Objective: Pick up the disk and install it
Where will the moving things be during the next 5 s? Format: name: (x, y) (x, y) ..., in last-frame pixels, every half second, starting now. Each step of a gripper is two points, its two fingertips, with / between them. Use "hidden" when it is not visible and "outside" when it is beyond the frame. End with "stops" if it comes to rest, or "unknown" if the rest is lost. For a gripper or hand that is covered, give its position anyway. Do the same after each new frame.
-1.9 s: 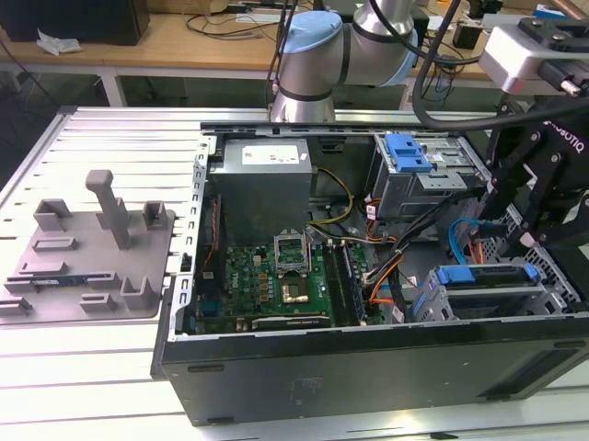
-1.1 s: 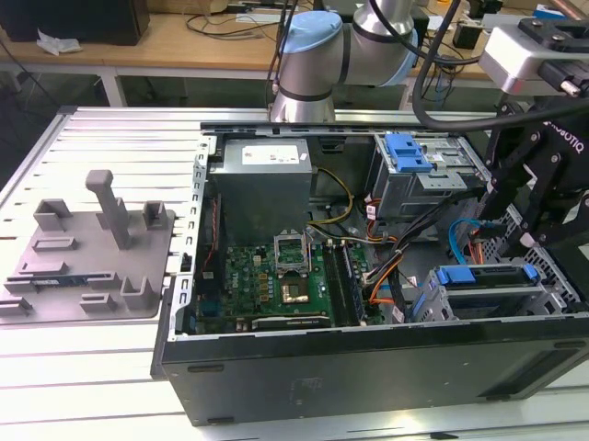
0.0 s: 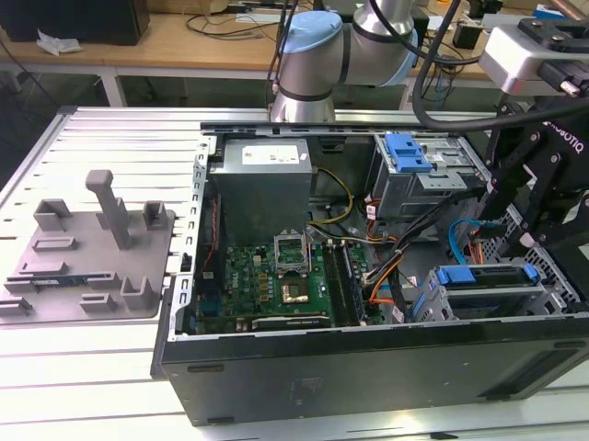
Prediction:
gripper: (487, 218)/(508, 251) (482, 211)/(505, 239) (490, 206)/(512, 233) (499, 214)/(522, 239) (498, 210)/(522, 233) (497, 202)/(523, 220) (495, 198)/(521, 213) (515, 196)/(543, 211) (525, 197)/(554, 211) (523, 191)/(553, 201) (511, 173)/(537, 182)

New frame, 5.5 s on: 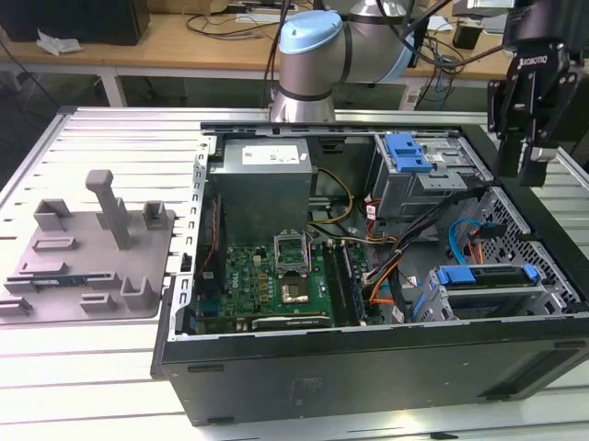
gripper: (505, 177)/(527, 186) (505, 180)/(526, 189) (503, 189)/(524, 198) (500, 197)/(520, 207) (497, 203)/(516, 213) (498, 213)/(508, 219) (496, 217)/(504, 223) (495, 218)/(504, 223) (495, 218)/(504, 224) (495, 221)/(504, 226) (495, 223)/(504, 229)

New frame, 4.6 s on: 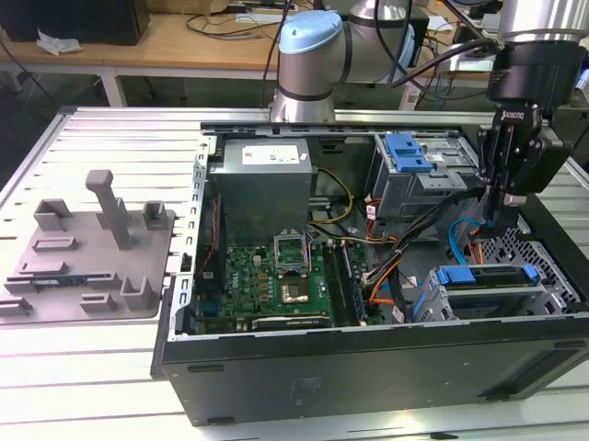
black SATA power connector: (493, 231) (493, 231) (493, 231) (493, 231) (493, 231) (493, 232) (493, 232) (496, 233) (498, 235) (499, 238) (501, 241)
gripper: (495, 221)/(504, 227) (495, 224)/(503, 230) (494, 226)/(503, 232) (494, 227)/(502, 233) (495, 228)/(501, 232) (496, 229)/(499, 231) (496, 230)/(499, 232) (501, 228)/(504, 231) (503, 233)/(506, 235) (503, 236)/(505, 239) (504, 240)/(507, 243)

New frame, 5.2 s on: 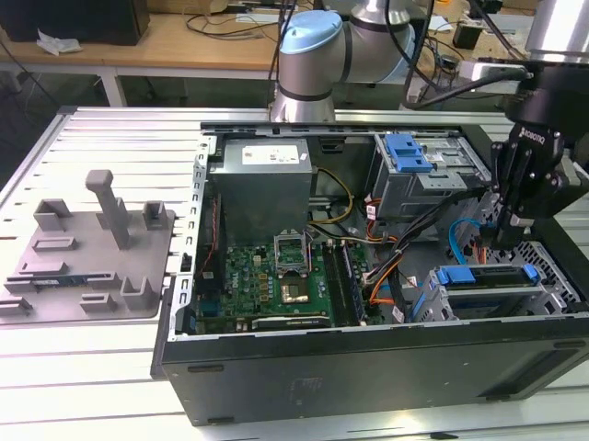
black SATA power connector: (502, 242) (504, 244) (507, 246) (509, 248) (509, 249) (510, 251) (511, 253) (512, 256) (513, 258) stops
gripper: (504, 240)/(507, 243) (505, 241)/(508, 245) (509, 244)/(512, 248) (512, 246)/(515, 250) (510, 245)/(512, 249) (511, 249)/(514, 253) (513, 250)/(515, 255) (515, 254)/(518, 259) stops

